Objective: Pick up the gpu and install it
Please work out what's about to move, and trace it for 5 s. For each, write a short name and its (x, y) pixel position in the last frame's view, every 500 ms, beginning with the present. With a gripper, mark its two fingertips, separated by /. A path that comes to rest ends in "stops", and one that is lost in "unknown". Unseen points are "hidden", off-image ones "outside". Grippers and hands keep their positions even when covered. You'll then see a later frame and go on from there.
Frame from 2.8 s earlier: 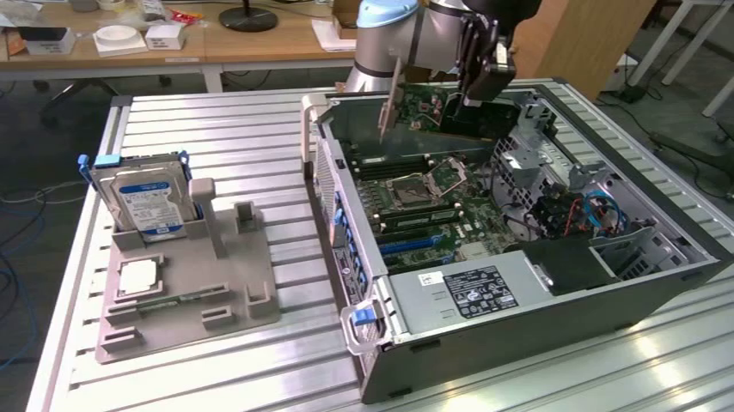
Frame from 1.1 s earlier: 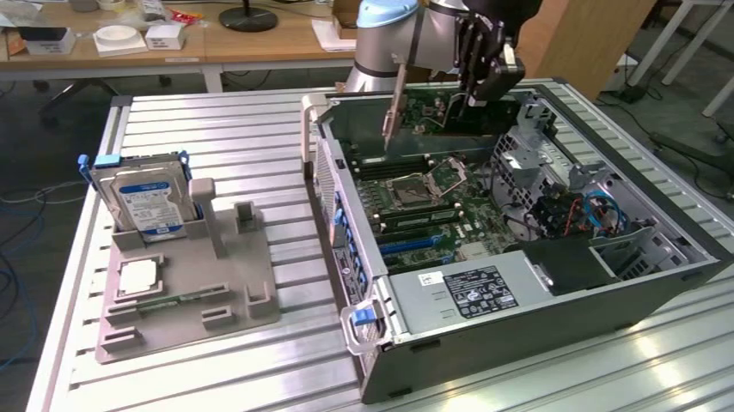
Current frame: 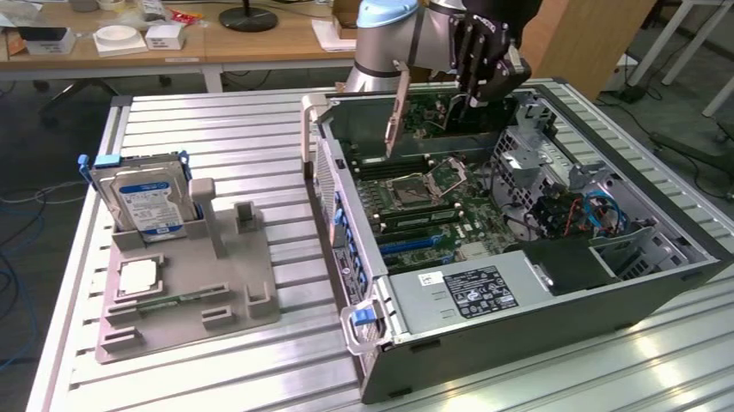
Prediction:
graphics card with metal bracket: (450, 113) (450, 113) (449, 115) (449, 118) (447, 121) (446, 124) (446, 127) (445, 129) (444, 134) (444, 138) (443, 142)
gripper: (459, 115)/(465, 123) (459, 115)/(465, 123) (459, 116)/(465, 124) (458, 119)/(464, 127) (457, 122)/(463, 130) (456, 125)/(462, 133) (456, 126)/(461, 134) (455, 128)/(461, 136) (454, 132)/(460, 140) (452, 137)/(458, 145) (452, 141)/(457, 149)

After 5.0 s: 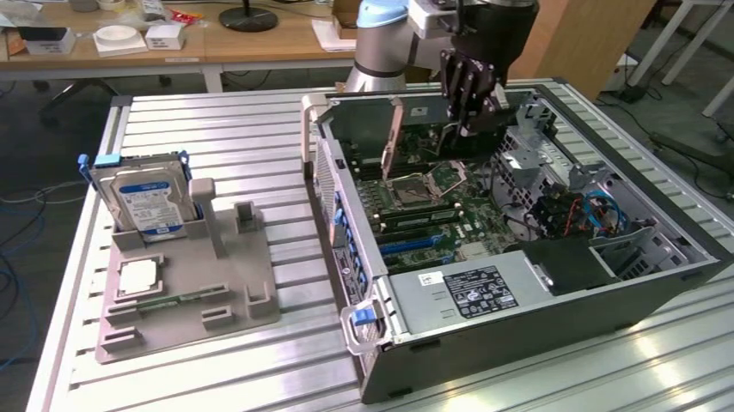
graphics card with metal bracket: (443, 142) (443, 145) (442, 147) (442, 149) (442, 151) (439, 152) (437, 155) (436, 158) (435, 160) stops
gripper: (452, 141)/(457, 149) (452, 145)/(458, 154) (452, 148)/(457, 156) (450, 150)/(455, 158) (450, 150)/(455, 159) (447, 152)/(452, 160) (445, 155)/(450, 163) (444, 158)/(449, 166) (443, 161)/(448, 169) stops

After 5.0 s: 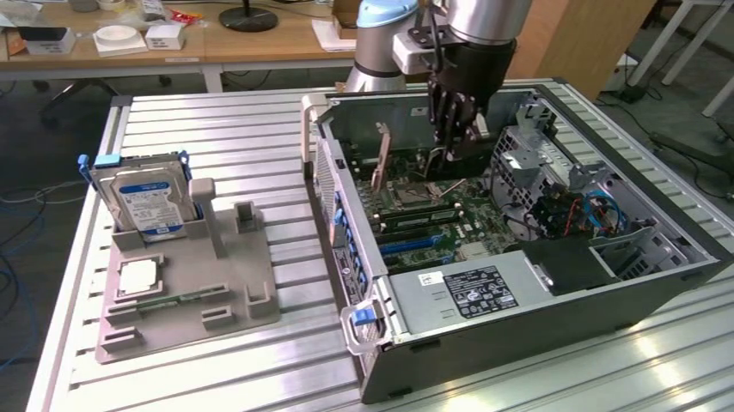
graphics card with metal bracket: (431, 165) (430, 167) (430, 169) (429, 171) (428, 172) (427, 175) (427, 177) (426, 179) stops
gripper: (439, 164)/(444, 172) (438, 166)/(443, 174) (439, 169)/(444, 177) (439, 171)/(444, 179) (437, 172)/(442, 180) (435, 174)/(440, 183) (434, 177)/(439, 185) (432, 179)/(437, 187) (431, 180)/(436, 189) stops

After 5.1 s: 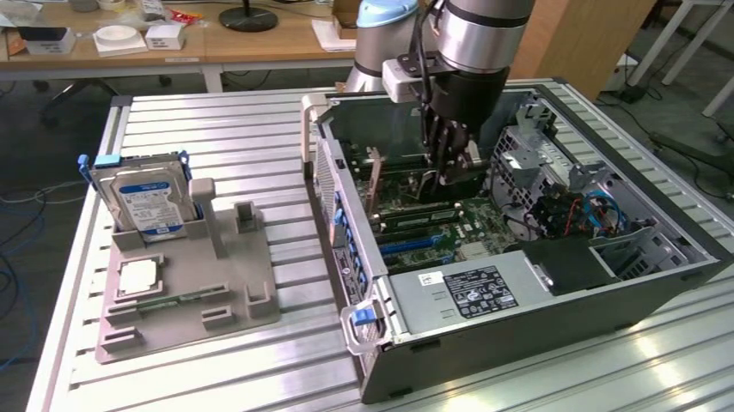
graphics card with metal bracket: (425, 184) (425, 186) (424, 189) (424, 192) (423, 195) (422, 197) (421, 200) (420, 203) (419, 205) (418, 208) (417, 211)
gripper: (433, 186)/(437, 195) (433, 187)/(438, 195) (433, 188)/(437, 197) (431, 192)/(436, 200) (430, 194)/(435, 203) (431, 197)/(435, 206) (430, 200)/(434, 209) (428, 203)/(432, 212) (426, 205)/(430, 214) (425, 208)/(429, 217) (424, 211)/(428, 220)

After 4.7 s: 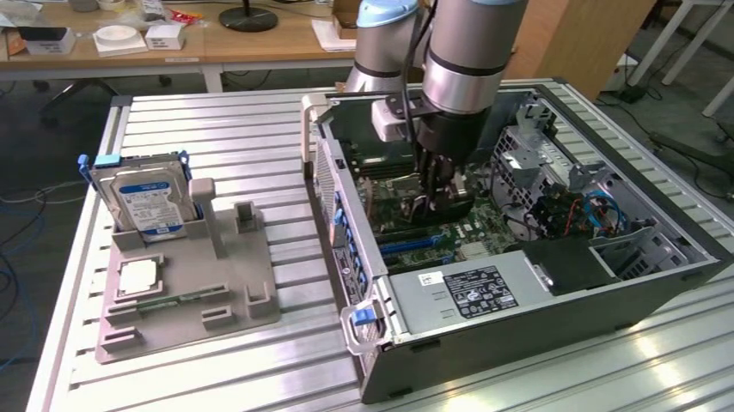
graphics card with metal bracket: (417, 209) (416, 212) (414, 214) (413, 216) (411, 218) (410, 219) (408, 221) (407, 222) stops
gripper: (424, 209)/(429, 218) (423, 212)/(427, 221) (422, 214)/(426, 223) (420, 215)/(424, 224) (418, 217)/(423, 226) (417, 219)/(421, 228) (417, 220)/(421, 228) (416, 220)/(420, 229) (415, 221)/(419, 230) stops

